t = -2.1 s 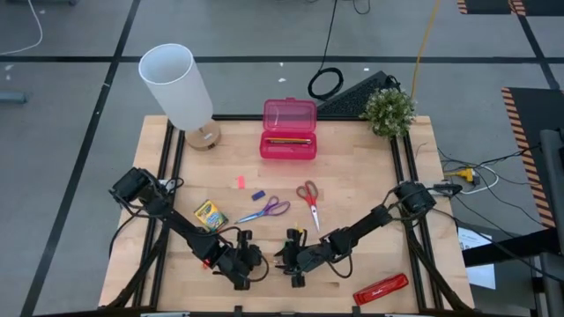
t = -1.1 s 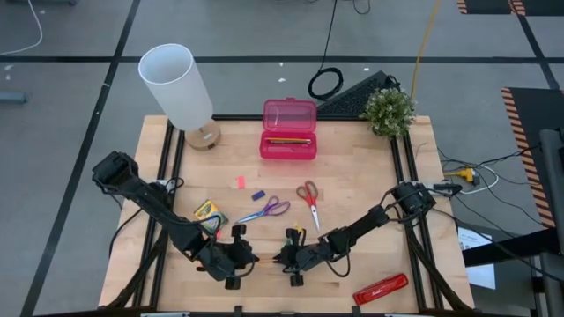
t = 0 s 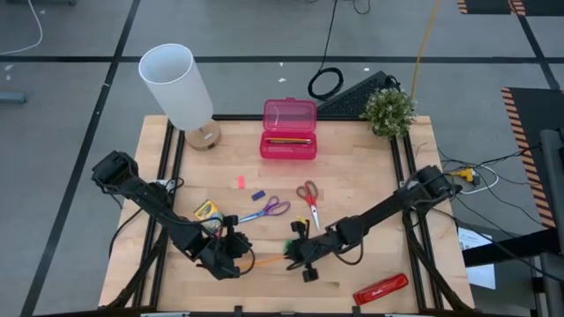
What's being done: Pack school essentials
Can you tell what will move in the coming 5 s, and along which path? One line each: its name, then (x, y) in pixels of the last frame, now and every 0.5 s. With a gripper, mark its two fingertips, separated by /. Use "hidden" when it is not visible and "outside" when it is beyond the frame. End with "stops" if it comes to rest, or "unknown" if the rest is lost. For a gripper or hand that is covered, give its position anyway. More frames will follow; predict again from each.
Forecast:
yellow pencil: (264, 261) (283, 229) (291, 168) (292, 137) (290, 138) (290, 141) stops
robot's left gripper: (252, 245)/(252, 246) (251, 233)/(251, 233) (250, 224)/(251, 225) (255, 223)/(256, 223) (258, 222)/(258, 222) (259, 222)/(259, 223) (259, 222)/(259, 222) (259, 222)/(259, 223) (256, 221)/(256, 222) (254, 224)/(255, 229) (254, 229)/(255, 234)
robot's right gripper: (285, 258)/(284, 257) (306, 229)/(306, 228) (312, 167)/(312, 166) (315, 141)/(316, 140) (310, 138)/(310, 137) (310, 144)/(310, 144) (309, 148)/(309, 146) (307, 147)/(307, 142) (312, 165)/(313, 158) (313, 193)/(313, 184) (318, 217)/(317, 208)

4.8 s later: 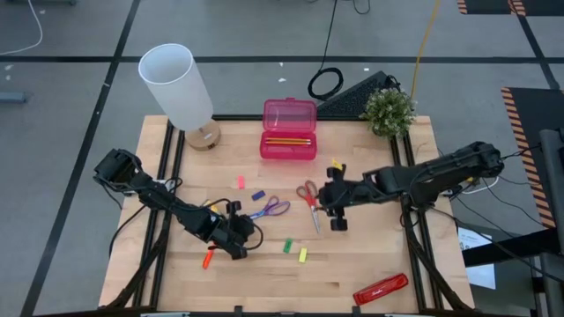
orange pen: (211, 252) (211, 252) hidden hidden (211, 252) (211, 252) (213, 251) (228, 244) (245, 227) (263, 210) (267, 206)
robot's left gripper: (253, 227)/(254, 232) (241, 239)/(242, 244) (214, 251)/(218, 255) (207, 249)/(211, 252) (210, 245)/(214, 248) (207, 242)/(214, 248) (211, 244)/(212, 245) (227, 245)/(228, 247) (251, 224)/(252, 227) (260, 210)/(260, 213) (261, 206)/(261, 209)
robot's right gripper: (316, 207)/(316, 198) (324, 224)/(323, 215) (325, 224)/(323, 215) (323, 224)/(321, 215) (323, 224)/(320, 215) (323, 225)/(321, 216) (325, 232)/(324, 222) (301, 218)/(301, 208) (287, 218)/(287, 208) (275, 215)/(276, 203) (271, 212)/(271, 203)

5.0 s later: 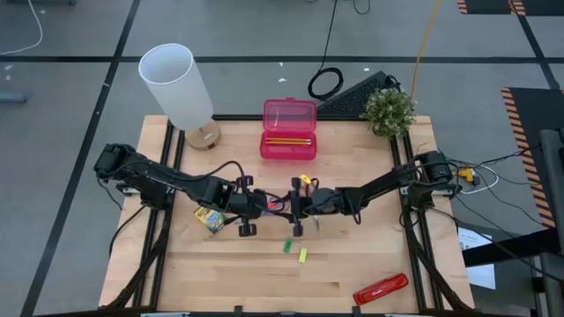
orange pen: (267, 206) (269, 207) (273, 202) (278, 175) (284, 149) (287, 137) (287, 144) (293, 140) stops
robot's left gripper: (261, 206)/(261, 209) (261, 207)/(261, 210) (260, 197)/(261, 210) (245, 191)/(248, 204) (242, 186)/(246, 198) (249, 188)/(252, 200) (254, 191)/(256, 204) (255, 192)/(257, 205) (255, 201)/(256, 214) (250, 210)/(252, 223) (251, 208)/(253, 220)
robot's right gripper: (271, 212)/(271, 203) (271, 210)/(271, 209) (274, 204)/(274, 203) (287, 167)/(287, 166) (300, 136)/(300, 134) (298, 135)/(298, 134) (296, 142)/(296, 141) (297, 145)/(297, 140) (305, 153)/(306, 146) (308, 180)/(308, 171) (311, 187)/(311, 179)

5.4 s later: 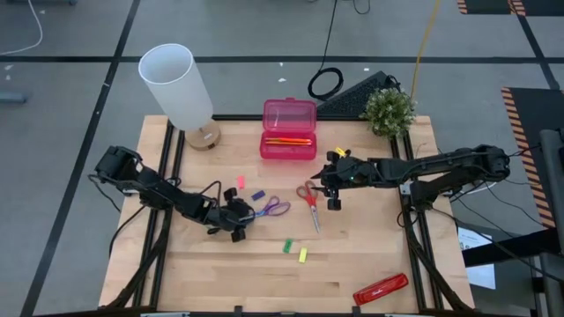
purple-handled scissors: (266, 211) (268, 212) (269, 211) (269, 209) (269, 207) (269, 206) (271, 204) (276, 194) (283, 173) (287, 150) (291, 136)
robot's left gripper: (251, 209)/(253, 220) (253, 214)/(253, 217) (256, 213)/(257, 217) (258, 211)/(259, 213) (257, 211)/(257, 212) (257, 211)/(257, 211) (258, 209)/(258, 210) (259, 203)/(259, 214) stops
robot's right gripper: (311, 187)/(311, 179) (310, 187)/(310, 178) (310, 187)/(310, 178) (310, 187)/(310, 178) (305, 194)/(305, 186) (286, 209)/(285, 201) (283, 206)/(283, 205) (288, 198)/(288, 197) (300, 180)/(300, 179) (310, 154)/(310, 153) (313, 137)/(313, 136)

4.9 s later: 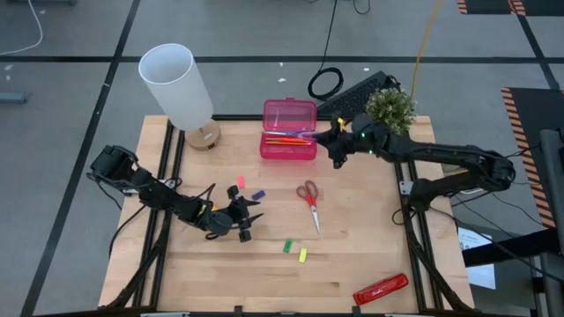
purple-handled scissors: (291, 135) (293, 140) (295, 145) (295, 151) (294, 154) (292, 153) (292, 153) (289, 151) stops
robot's right gripper: (312, 138)/(312, 137) (311, 142)/(310, 140) (309, 146)/(309, 144) (307, 148)/(307, 146) (307, 149)/(305, 145) (309, 152)/(309, 149) (310, 152)/(310, 152) (307, 151)/(307, 151) (307, 140)/(307, 140) (317, 179)/(317, 179) (316, 203)/(314, 197)

